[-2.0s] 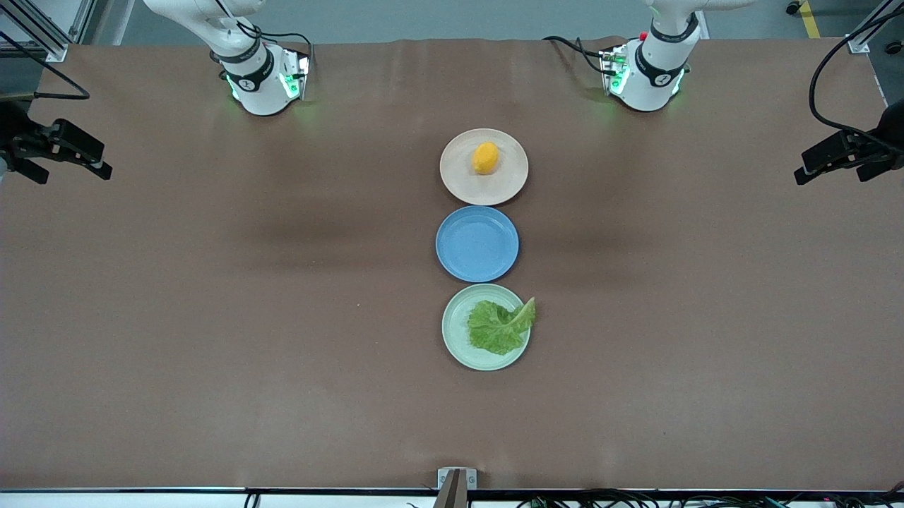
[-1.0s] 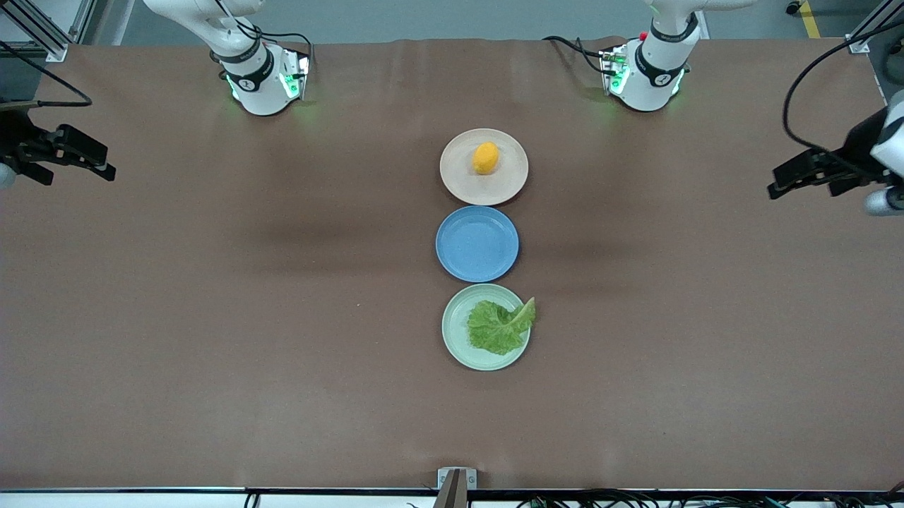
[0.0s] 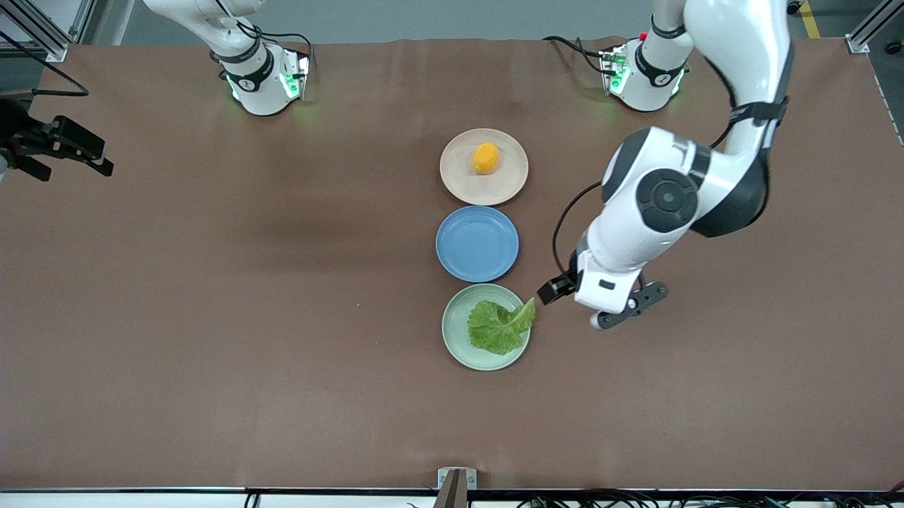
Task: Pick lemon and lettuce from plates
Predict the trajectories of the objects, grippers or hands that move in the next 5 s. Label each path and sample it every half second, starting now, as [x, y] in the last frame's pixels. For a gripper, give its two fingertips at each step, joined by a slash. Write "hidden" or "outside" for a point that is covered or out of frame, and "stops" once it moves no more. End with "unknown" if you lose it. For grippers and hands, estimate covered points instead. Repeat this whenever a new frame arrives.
yellow lemon: [484, 158] [484, 158] [484, 158] [484, 158] [484, 158] [484, 158] [484, 158] [484, 160] [483, 162] [483, 164] [470, 181]
green lettuce leaf: [499, 326] [499, 326] [499, 326] [499, 326] [499, 326] [495, 331] [494, 334] [516, 329] [578, 307] [635, 282] [654, 278]
robot's left gripper: [550, 297]/[590, 277] [488, 335]/[515, 307] [480, 330]/[502, 301] [480, 331]/[502, 303] [481, 336]/[501, 309] [483, 330]/[494, 316] [486, 327]/[489, 324] [496, 324]/[498, 321] [572, 293]/[575, 290] [632, 268]/[635, 266] [649, 267]/[652, 265]
robot's right gripper: [52, 176]/[109, 171] [47, 173]/[106, 169] [53, 166]/[111, 162] [56, 170]/[113, 165] [179, 195]/[230, 194] [355, 144]/[400, 154] [433, 127]/[470, 139] [461, 153]/[493, 166] [466, 158]/[497, 171] [475, 158]/[497, 168] [461, 178]/[484, 187]

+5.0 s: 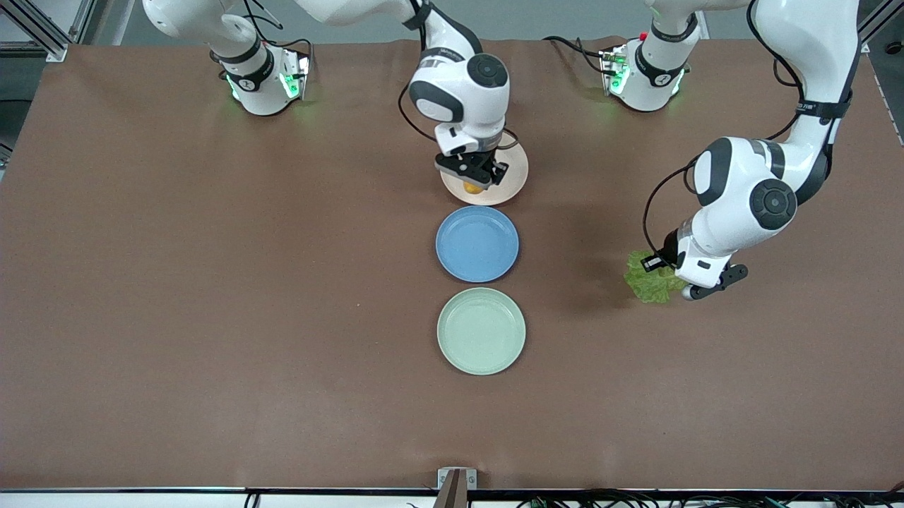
yellow lemon: [475, 179] [372, 211] [264, 247] [264, 252] stops
robot's left gripper: [648, 267]/[651, 265] [657, 262]/[660, 261] [652, 264]/[661, 261] [668, 249]/[703, 239] [734, 213]/[777, 205] [799, 189]/[851, 180] [810, 188]/[865, 180] [811, 188]/[865, 180] [807, 190]/[861, 182] [802, 190]/[856, 183] [799, 189]/[854, 183]
robot's right gripper: [463, 177]/[485, 186] [357, 211]/[385, 218] [247, 247]/[276, 249] [231, 254]/[257, 253] [251, 260]/[275, 258] [242, 262]/[265, 259] [241, 261]/[265, 258] [246, 261]/[269, 257] [224, 266]/[261, 260] [168, 253]/[212, 248] [132, 216]/[182, 213]

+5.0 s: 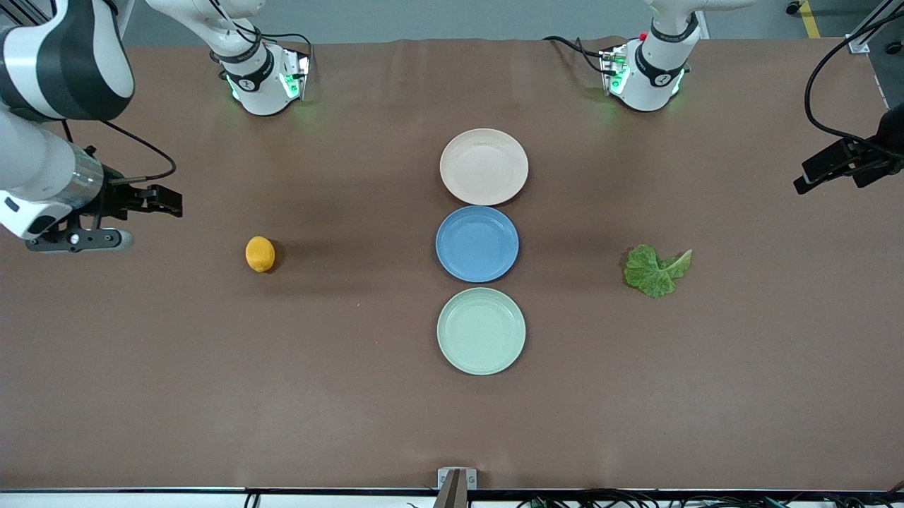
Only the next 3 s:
robot's right gripper: [128, 214]/[178, 212] [97, 199]/[153, 197] [71, 191]/[131, 190] [69, 173]/[129, 174] [84, 169]/[141, 170] [76, 164]/[133, 166] [77, 148]/[133, 150]

